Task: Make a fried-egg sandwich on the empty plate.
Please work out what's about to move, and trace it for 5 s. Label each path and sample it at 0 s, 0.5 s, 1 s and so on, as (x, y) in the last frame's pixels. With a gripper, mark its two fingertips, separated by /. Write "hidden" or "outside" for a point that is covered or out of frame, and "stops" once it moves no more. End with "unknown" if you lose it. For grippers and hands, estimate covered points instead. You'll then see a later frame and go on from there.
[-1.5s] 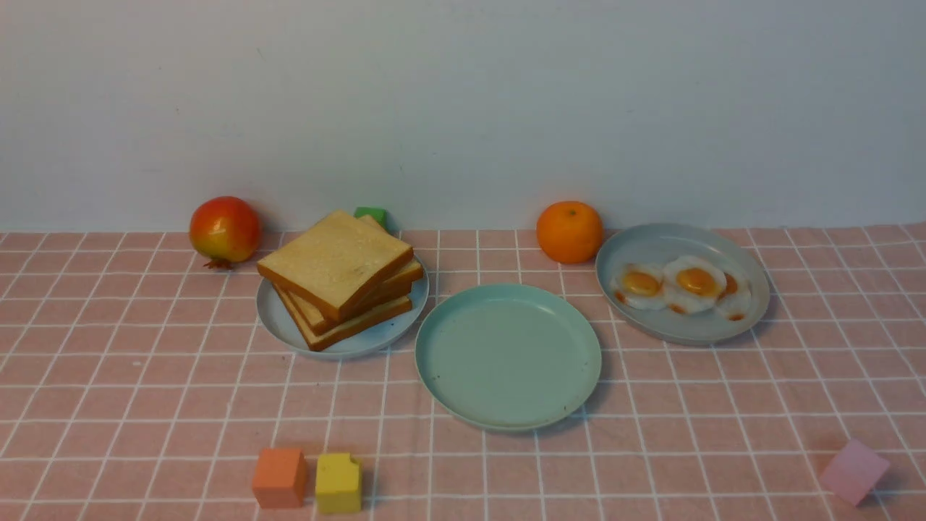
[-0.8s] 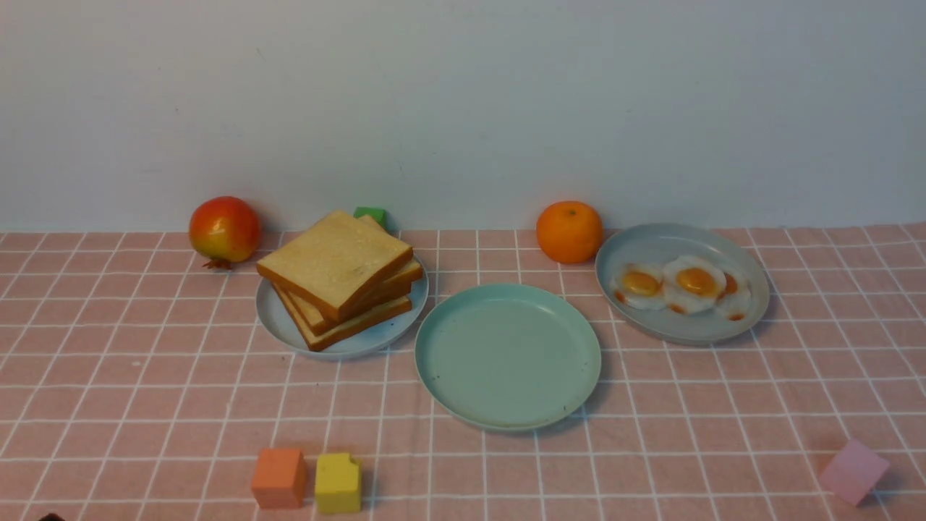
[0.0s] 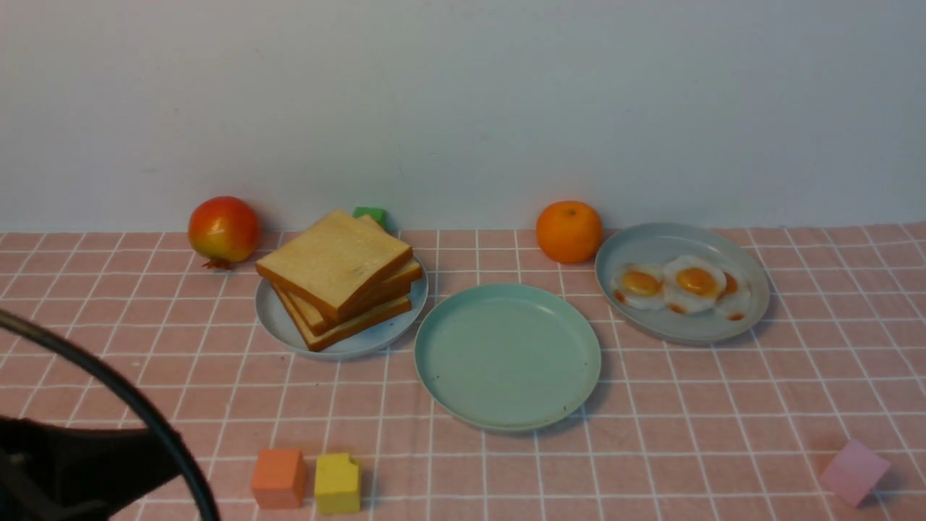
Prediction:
slice of toast: (334, 263) (334, 263) (334, 263) (334, 263) (335, 262) (338, 250) (423, 295) (488, 336) (492, 349) stops
robot's left gripper: (165, 455)/(166, 455) (282, 400)/(284, 401) (348, 283)/(350, 283) (372, 248)/(384, 251) (364, 254)/(394, 265) (390, 250)/(391, 251) (481, 227)/(482, 228) (553, 323)/(554, 324) (539, 342)/(555, 357) (540, 208)/(561, 218) (305, 409)/(306, 410)
robot's right gripper: outside outside outside outside outside outside outside outside outside outside (762, 332)/(772, 325)

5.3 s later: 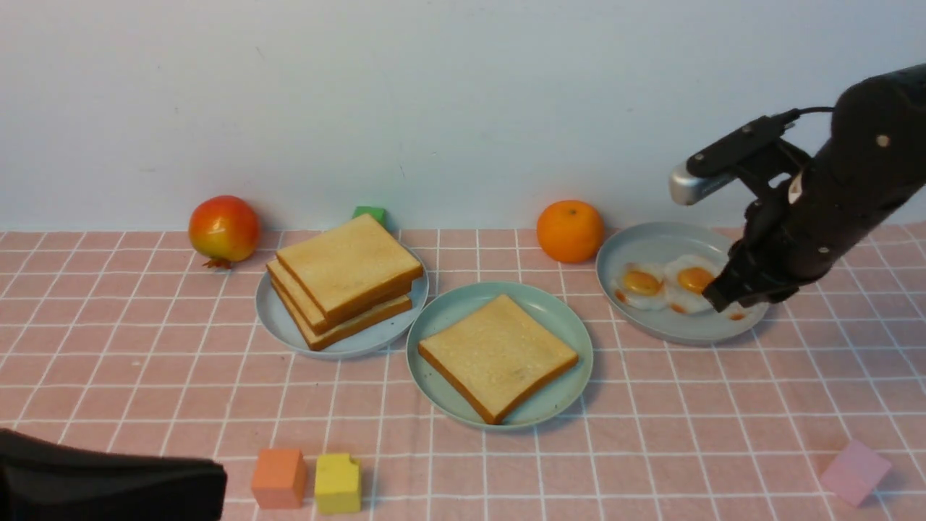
fried egg: (694, 282) (694, 282) (694, 282) (697, 277) (689, 234) hidden hidden hidden hidden (508, 357) (508, 357)
robot's left gripper: (216, 494)/(217, 496) (226, 450)/(227, 451) (225, 460)/(227, 461) (232, 477)/(233, 479) (217, 491)/(218, 492) (207, 502)/(209, 503) (204, 514)/(206, 516) outside outside (310, 355)/(312, 356) (381, 288)/(382, 289)
robot's right gripper: (735, 298)/(745, 290) (668, 311)/(693, 272) (670, 309)/(689, 269) (677, 301)/(685, 282) (698, 225)/(703, 218) (504, 318)/(508, 309) (488, 324)/(491, 315) (497, 341)/(505, 325) (478, 378)/(523, 314) (710, 319)/(711, 318) (874, 448)/(874, 447)

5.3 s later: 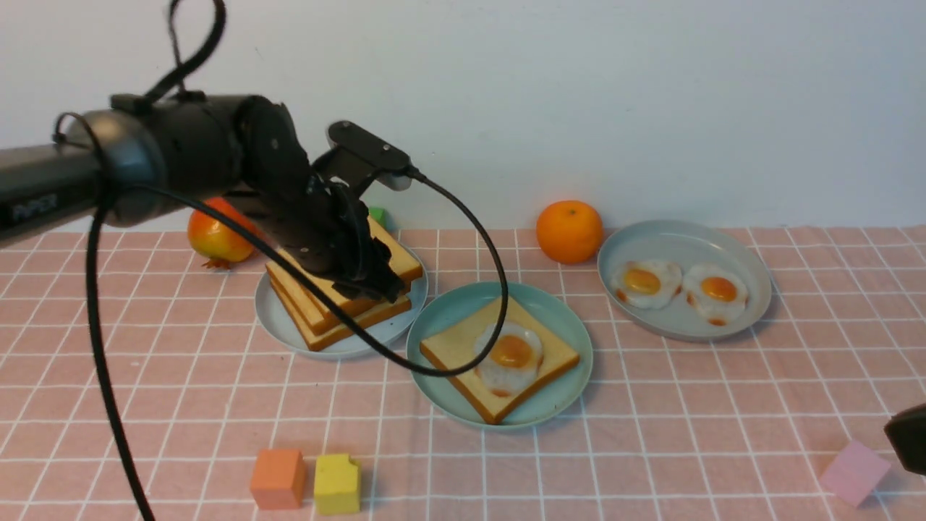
slice of toast: (349, 268) (349, 268) (349, 266) (349, 260) (454, 269) (497, 320) (503, 342) stops
robot's left gripper: (361, 274)/(385, 291) (360, 279)/(381, 297) (363, 287)/(377, 300) (368, 289)/(370, 291) (446, 241)/(448, 242) (521, 339)/(523, 341) (527, 371)/(529, 374) (520, 355)/(547, 386) (491, 135)/(493, 136) (263, 402)/(264, 403) (251, 449)/(252, 451)
robot's right gripper: (898, 443)/(899, 442) (898, 447)/(901, 444) (911, 460)/(915, 457) outside outside outside outside outside outside outside outside

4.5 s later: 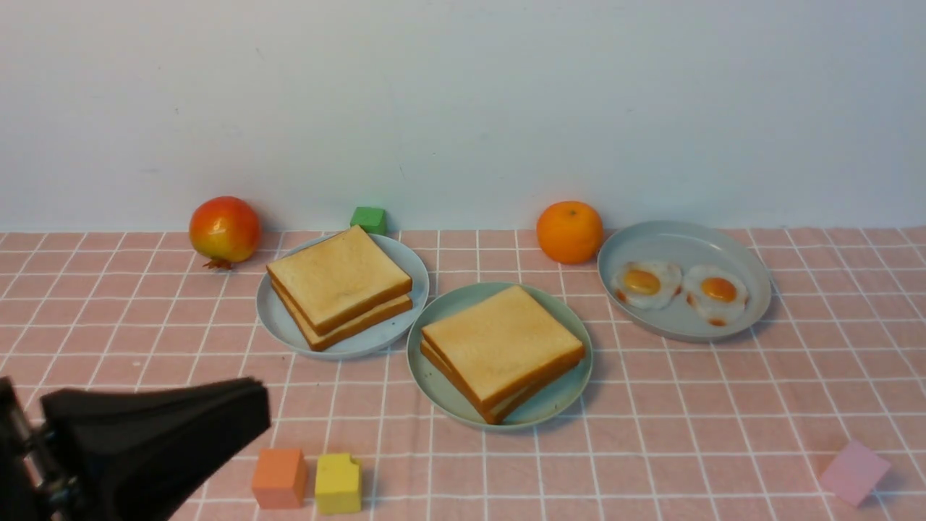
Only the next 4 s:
robot's left gripper: (263, 402)/(264, 403) (251, 449)/(252, 451) (251, 451)/(253, 453) (255, 465)/(257, 466) (257, 473)/(259, 474) (257, 473)/(259, 474) (52, 443)/(54, 443) outside outside

